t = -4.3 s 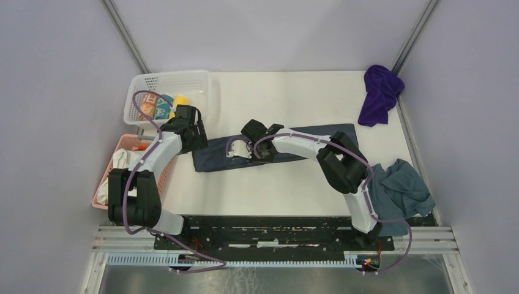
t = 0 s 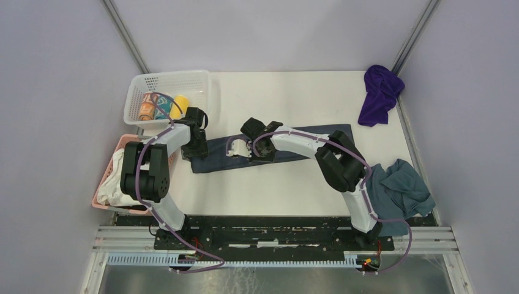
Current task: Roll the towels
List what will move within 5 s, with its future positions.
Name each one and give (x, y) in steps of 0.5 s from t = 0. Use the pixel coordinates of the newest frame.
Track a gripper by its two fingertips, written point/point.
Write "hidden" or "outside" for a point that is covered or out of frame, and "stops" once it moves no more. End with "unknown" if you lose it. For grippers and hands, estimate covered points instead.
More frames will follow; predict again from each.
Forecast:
robot's left gripper: (190, 160)/(202, 158) (190, 160)/(202, 158) (189, 160)/(202, 158) (189, 160)/(202, 158) (197, 150)/(211, 149) (198, 161)/(212, 160) (200, 151)/(216, 150) (196, 150)/(213, 149) (197, 151)/(213, 149) (196, 151)/(213, 149) (204, 150)/(220, 148)
robot's right gripper: (267, 160)/(267, 160) (268, 160)/(268, 160) (287, 155)/(287, 154) (297, 158)/(301, 153) (320, 133)/(327, 131) (333, 132)/(341, 131) (342, 126)/(354, 125) (348, 140)/(359, 141) (352, 141)/(352, 141) (367, 135)/(367, 135) (341, 117)/(341, 117)

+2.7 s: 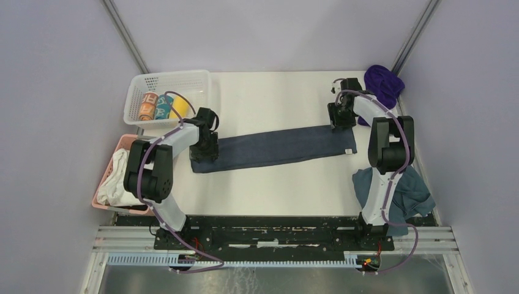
dark blue towel: (273, 148) (274, 148) (274, 148) (274, 148) (275, 147) (276, 147) (267, 149) (257, 152) stops
robot's left gripper: (199, 161)/(214, 160) (197, 149)/(214, 147) (196, 150)/(213, 148) (197, 151)/(213, 149) (199, 150)/(215, 148) (205, 154)/(220, 150) (207, 161)/(219, 155) (213, 162)/(219, 159) (214, 162)/(218, 160) (214, 162)/(218, 160) (205, 164)/(212, 161)
robot's right gripper: (333, 130)/(343, 129) (350, 137)/(362, 137) (349, 141)/(357, 141) (353, 140)/(353, 140) (373, 124)/(373, 124) (310, 121)/(310, 121) (263, 131)/(263, 131) (235, 139)/(235, 139) (226, 144)/(226, 144) (220, 156)/(224, 154) (253, 134)/(263, 131)

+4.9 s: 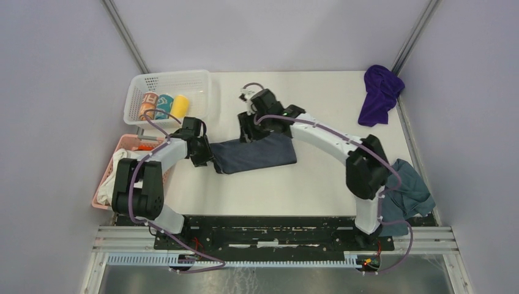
dark blue towel: (255, 153) (255, 153) (255, 153) (255, 153) (255, 153) (259, 157) (263, 160) (265, 164) (267, 162) (268, 156) (267, 153)
robot's left gripper: (207, 164)/(214, 161) (200, 154)/(210, 150) (231, 155)/(239, 152) (216, 171)/(221, 168) (217, 148)/(223, 143) (211, 152)/(215, 147) (229, 142)/(235, 136) (227, 127)/(240, 122) (228, 150)/(234, 148) (237, 130)/(244, 127) (247, 116)/(260, 114)
robot's right gripper: (241, 140)/(250, 137) (274, 154)/(283, 153) (276, 154)/(283, 154) (287, 153)/(293, 155) (275, 126)/(280, 130) (280, 128)/(284, 133) (291, 147)/(296, 153) (300, 158)/(308, 160) (299, 166)/(305, 167) (298, 178)/(301, 178) (294, 175)/(301, 174)

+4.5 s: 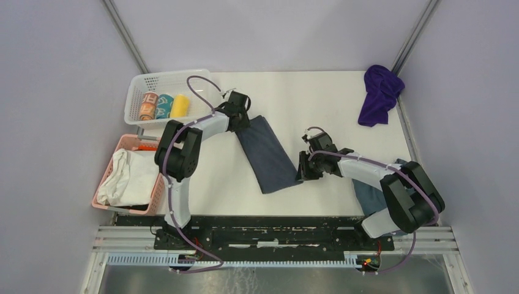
dark blue towel: (268, 155) (267, 153) (266, 150) (265, 148) (263, 145) (262, 144) (261, 145) stops
robot's left gripper: (239, 127)/(247, 124) (246, 114)/(260, 113) (247, 125)/(259, 123) (255, 121)/(268, 120) (227, 113)/(246, 106) (212, 154)/(229, 143) (213, 176)/(228, 164) (222, 183)/(236, 169) (234, 182)/(244, 172) (233, 179)/(239, 172) (229, 175)/(231, 173)
robot's right gripper: (296, 179)/(300, 179) (294, 173)/(301, 172) (289, 174)/(295, 172) (271, 184)/(279, 181) (271, 178)/(278, 168) (269, 186)/(273, 174) (269, 184)/(271, 180) (261, 184)/(261, 184) stops

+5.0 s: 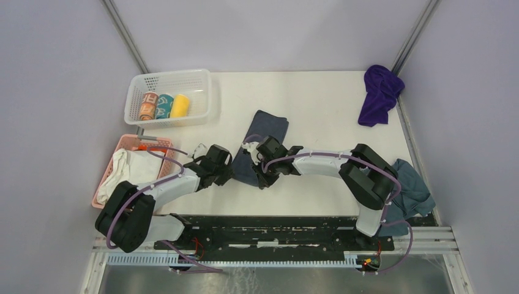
robot's left gripper: (229, 176)/(232, 172) (229, 175)/(229, 174) (229, 175)/(229, 175) (229, 174)/(229, 174) (228, 174)/(229, 173) (225, 171)/(228, 168) (224, 167)/(228, 163) (212, 176)/(222, 164) (224, 184)/(231, 174) (229, 179)/(236, 171) (232, 175)/(238, 168)
robot's right gripper: (259, 185)/(259, 185) (254, 186)/(259, 179) (249, 192)/(253, 184) (252, 187)/(256, 180) (253, 187)/(253, 187) (252, 184)/(252, 184) (255, 181)/(255, 181) (255, 182)/(255, 182) (255, 182)/(255, 182) (255, 181)/(255, 181) (255, 173)/(258, 171)

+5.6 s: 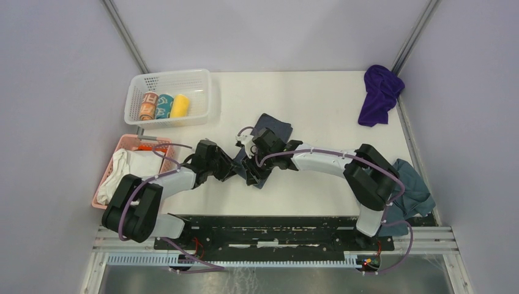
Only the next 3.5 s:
dark blue towel: (263, 150) (263, 150) (264, 149) (264, 148) (264, 148) (264, 146) (260, 148) (254, 157)
robot's left gripper: (235, 172)/(241, 166) (235, 172)/(241, 166) (235, 171)/(241, 164) (237, 169)/(241, 165) (237, 169)/(241, 165) (237, 169)/(241, 165) (230, 173)/(234, 169) (217, 183)/(227, 174)
robot's right gripper: (248, 183)/(252, 178) (252, 184)/(257, 178) (253, 187)/(258, 178) (254, 184)/(261, 172) (252, 186)/(257, 175) (255, 182)/(258, 176) (254, 181)/(254, 181) (253, 184)/(253, 184)

